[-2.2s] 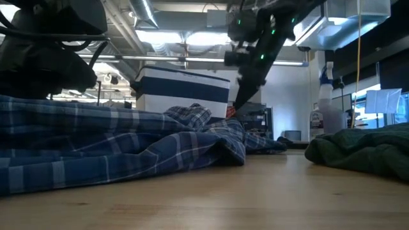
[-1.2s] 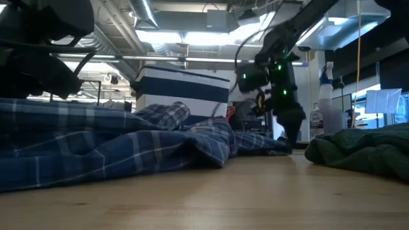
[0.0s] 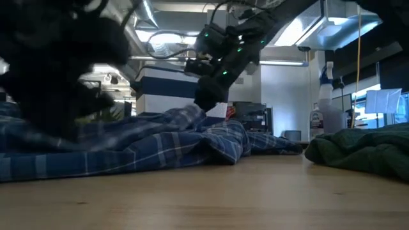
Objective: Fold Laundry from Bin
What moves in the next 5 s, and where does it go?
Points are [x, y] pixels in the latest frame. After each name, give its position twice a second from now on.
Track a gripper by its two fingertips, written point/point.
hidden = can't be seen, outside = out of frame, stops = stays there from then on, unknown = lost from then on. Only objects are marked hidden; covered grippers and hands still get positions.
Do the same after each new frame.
blue plaid shirt: [121, 144] [128, 144] [137, 143] [148, 137] [145, 138] [142, 141] [142, 141] [142, 141] [144, 141] [156, 139] [170, 135]
robot's left gripper: [53, 148]/[53, 148] outside outside [8, 181]/[8, 181] [25, 180]/[25, 180] [63, 170]/[63, 170] [68, 169]/[68, 169] [76, 167]/[76, 167] [76, 168]/[76, 168] [74, 168]/[74, 169] [73, 169]/[73, 169]
robot's right gripper: [185, 116]/[187, 116] [191, 144]/[192, 143] [221, 126]/[221, 126] [280, 116]/[280, 116] [278, 110]/[276, 106] [271, 107]/[268, 105] [279, 130]/[277, 128] [272, 125]/[271, 121] [298, 136]/[296, 124] [282, 98]/[282, 98] [261, 91]/[261, 91]

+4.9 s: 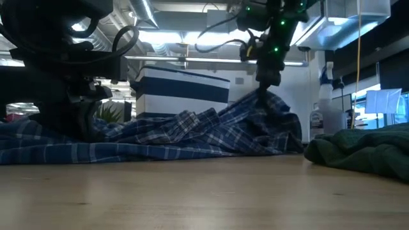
blue plaid shirt: [170, 135] [171, 134] [164, 136] [159, 136] [155, 135] stops
robot's left gripper: [74, 169]/[73, 169] [65, 167]/[65, 167] [64, 167]/[64, 167] [77, 154]/[77, 154] [103, 118]/[103, 118] [88, 88]/[88, 89] [89, 109]/[87, 110] [118, 106]/[119, 107] [97, 101]/[99, 102] [66, 120]/[69, 122] [66, 120]/[73, 121]
robot's right gripper: [260, 88]/[260, 88] [268, 85]/[268, 85] [272, 92]/[272, 91] [273, 100]/[271, 97] [263, 102]/[260, 99] [226, 82]/[225, 82] [234, 96]/[234, 94] [248, 109]/[249, 108] [212, 74]/[214, 76] [201, 87]/[202, 88] [178, 81]/[180, 83]

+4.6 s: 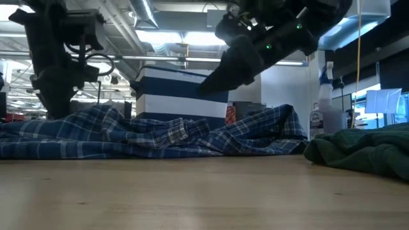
blue plaid shirt: [153, 135] [153, 135] [152, 136] [144, 141] [135, 147] [121, 145] [121, 144] [130, 144] [138, 144] [146, 144] [146, 144]
robot's left gripper: [60, 124]/[63, 126] [70, 120]/[78, 121] [61, 133]/[68, 133] [47, 148]/[52, 145] [67, 134]/[65, 120] [85, 90]/[82, 85] [38, 136]/[35, 138] [45, 142]/[29, 132] [86, 77]/[74, 75] [35, 43]/outside [58, 112]/outside
robot's right gripper: [194, 85]/[196, 87] [173, 72]/[175, 76] [173, 113]/[174, 113] [209, 140]/[209, 139] [228, 137]/[228, 136] [209, 98]/[209, 98] [189, 134]/[189, 134] [237, 149]/[237, 148] [246, 97]/[246, 97] [265, 40]/[249, 49] [288, 145]/[248, 123]

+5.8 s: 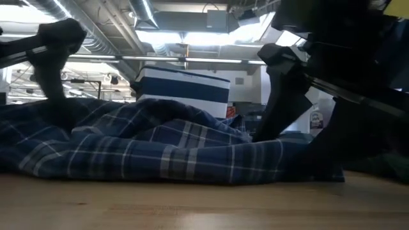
blue plaid shirt: [146, 144] [135, 135] [190, 72] [171, 75] [152, 77] [135, 96] [176, 116] [163, 127] [161, 129] stops
robot's left gripper: [75, 134]/[5, 172] outside outside outside outside [92, 34]/[92, 34] [139, 76]/[139, 76] [125, 118]/[125, 118] [114, 125]/[116, 125] [117, 96]/[120, 97] [131, 97]/[132, 96]
robot's right gripper: [285, 186]/[256, 152] [291, 128]/[290, 127] outside outside [235, 2]/[235, 2] [209, 52]/[209, 52] [222, 100]/[222, 100] [207, 112]/[207, 112] [197, 127]/[199, 127] [203, 100]/[207, 99] [189, 98]/[190, 99]

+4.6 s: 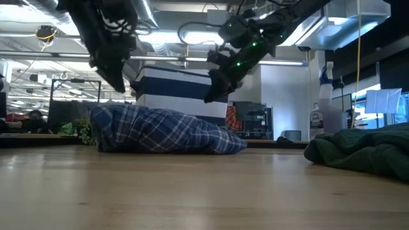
robot's left gripper: [120, 92]/[123, 92] [132, 106]/[132, 105] [105, 143]/[103, 143] [68, 133]/[59, 131] [61, 116]/[53, 115] [116, 56]/[112, 52] [101, 76]/[91, 72] [105, 101]/[89, 101] [114, 102]/[95, 102] [120, 92]/[80, 96] [121, 136]/[93, 158]
robot's right gripper: [203, 97]/[207, 97] [189, 107]/[190, 107] [205, 140]/[205, 140] [221, 138]/[221, 138] [231, 129]/[231, 129] [223, 98]/[223, 98] [228, 111]/[227, 111] [238, 105]/[233, 103] [237, 108]/[222, 92] [245, 118]/[227, 102] [247, 148]/[228, 123]

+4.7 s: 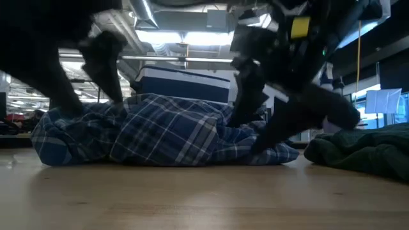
blue plaid shirt: [158, 133] [162, 135] [161, 128] [134, 82] [111, 80] [98, 109] [92, 123] stops
robot's left gripper: [119, 102]/[82, 112] [121, 147]/[99, 170] [93, 148]/[93, 149] outside [40, 17]/[39, 16] [39, 98]/[39, 98] [33, 114]/[31, 112] [50, 79]/[41, 71] [90, 53]/[81, 43] [85, 82]/[76, 78] [83, 73]/[73, 70]
robot's right gripper: [248, 141]/[229, 120] [243, 144]/[229, 123] [240, 134]/[240, 133] outside [184, 16]/[184, 16] [159, 66]/[159, 66] [157, 116]/[158, 116] [161, 121]/[162, 121] [158, 104]/[160, 103] [139, 76]/[140, 81] [123, 70]/[128, 81]

